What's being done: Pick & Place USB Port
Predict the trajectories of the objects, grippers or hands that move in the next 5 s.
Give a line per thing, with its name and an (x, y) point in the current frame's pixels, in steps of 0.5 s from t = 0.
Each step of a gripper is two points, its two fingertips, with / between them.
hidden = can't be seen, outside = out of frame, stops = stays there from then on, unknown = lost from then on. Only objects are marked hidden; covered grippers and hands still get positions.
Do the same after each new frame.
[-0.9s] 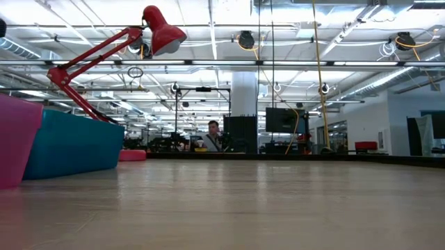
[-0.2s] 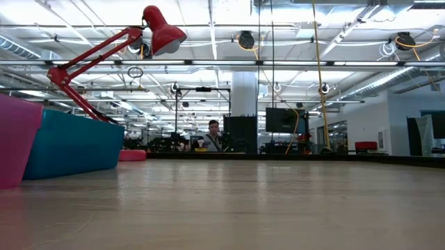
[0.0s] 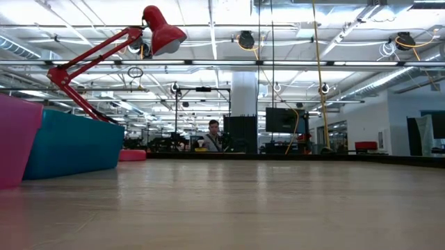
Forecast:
robot's left gripper: outside outside outside (64, 21)/(64, 21) (69, 37)/(69, 37) (76, 62)/(76, 62) (73, 89)/(73, 88) (63, 102)/(63, 100) stops
robot's right gripper: outside outside outside (356, 17)/(356, 17) (364, 45)/(364, 45) (350, 55)/(350, 55) (347, 89)/(347, 89) (345, 89)/(345, 89) (340, 70)/(340, 71) stops

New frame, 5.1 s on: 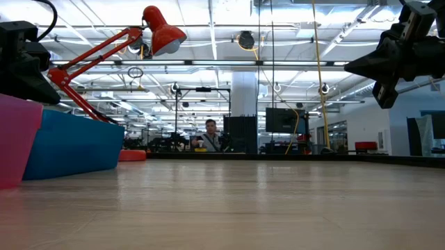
robot's left gripper: (61, 102)/(62, 100) (61, 102)/(62, 100) (66, 98)/(66, 96) (71, 52)/(69, 50) (62, 28)/(59, 25) (54, 25)/(50, 22) stops

